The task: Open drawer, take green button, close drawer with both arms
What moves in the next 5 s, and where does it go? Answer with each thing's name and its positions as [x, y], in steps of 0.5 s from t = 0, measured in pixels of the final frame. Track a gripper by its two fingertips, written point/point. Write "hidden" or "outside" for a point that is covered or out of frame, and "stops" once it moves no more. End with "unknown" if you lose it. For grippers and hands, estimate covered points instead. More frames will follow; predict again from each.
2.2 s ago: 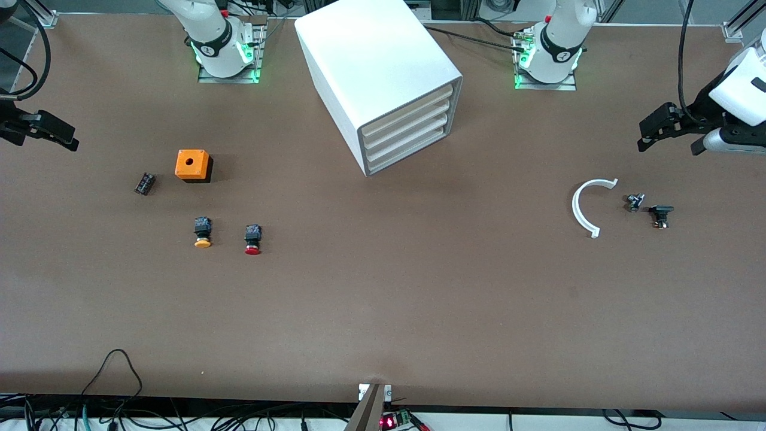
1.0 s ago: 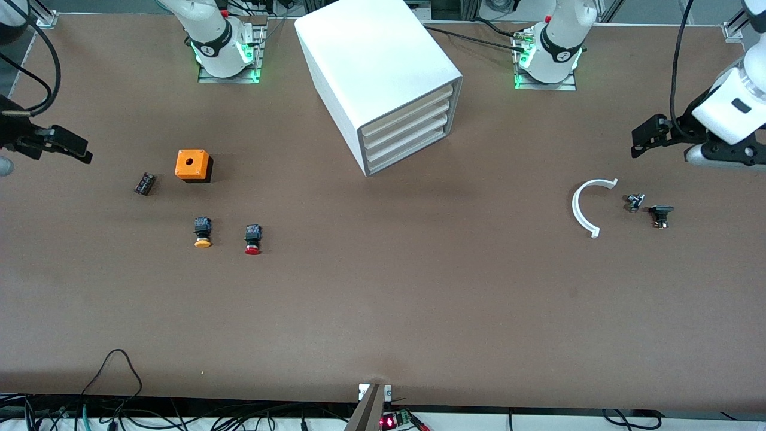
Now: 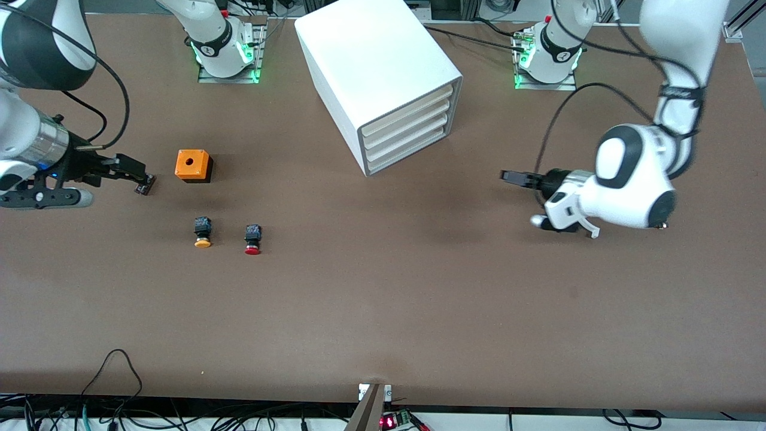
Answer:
white drawer: [387, 115] [387, 115] [387, 115] [391, 121] [404, 138] [417, 155] [423, 162] stops
robot's left gripper: [504, 175]/[529, 179] [432, 146]/[450, 154] [414, 127]/[429, 134] [418, 132]/[423, 135] [450, 182]/[456, 184] [477, 212]/[497, 219] [559, 206]/[587, 220] [638, 153]/[683, 163] [649, 149]/[696, 147] [655, 149]/[700, 144] [657, 148]/[703, 144]
robot's right gripper: [100, 182]/[142, 181] [139, 191]/[180, 186] [211, 198]/[248, 187] [247, 202]/[282, 188] [285, 199]/[318, 180] [359, 202]/[381, 172] [404, 191]/[413, 157] [412, 195]/[413, 163] [416, 192]/[414, 161] stops

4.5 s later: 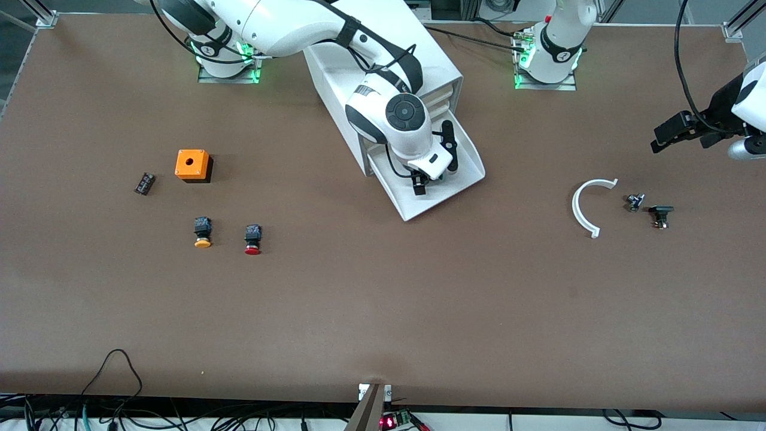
white drawer: [423, 162] [423, 162] [423, 162] [423, 162] [423, 162] [423, 162] [423, 162] [423, 162] [420, 159] [403, 136] [387, 115]
green button: hidden hidden hidden hidden [442, 176] [439, 175] hidden hidden [303, 227] stops
robot's left gripper: [655, 149]/[700, 144] [657, 148]/[703, 144] [658, 148]/[704, 144] [658, 148]/[704, 144] [660, 148]/[706, 143] [651, 149]/[698, 146] [546, 203]/[585, 197] [468, 234]/[495, 221] [438, 217]/[462, 202] [416, 178]/[443, 168] [404, 161]/[432, 154]
robot's right gripper: [420, 188]/[417, 158] [420, 191]/[416, 161] [421, 189]/[419, 171] [426, 186]/[426, 174] [432, 183]/[432, 172] [409, 191]/[415, 179] [326, 236]/[338, 230] [285, 233]/[297, 231] [284, 228]/[307, 226] [245, 208]/[284, 211] [170, 204]/[212, 213]

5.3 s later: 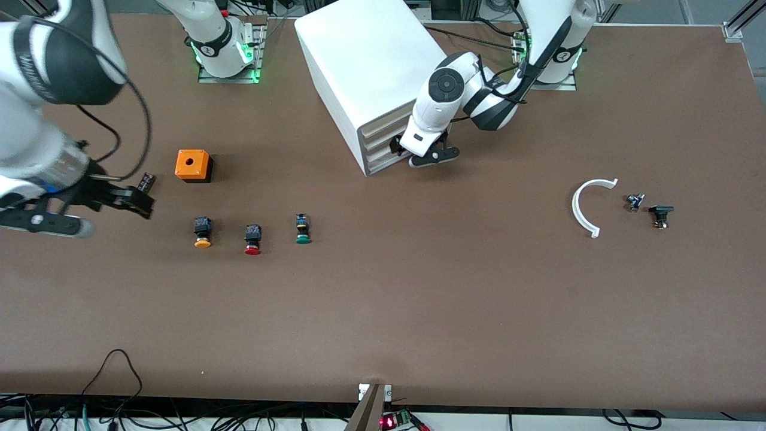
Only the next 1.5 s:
robot's left gripper: [399, 153]/[428, 147] [436, 196]/[463, 184] [550, 192]/[587, 184] [651, 145]/[699, 145]
robot's right gripper: [103, 208]/[148, 215] [17, 178]/[69, 183] [27, 153]/[76, 158] [33, 138]/[81, 143]

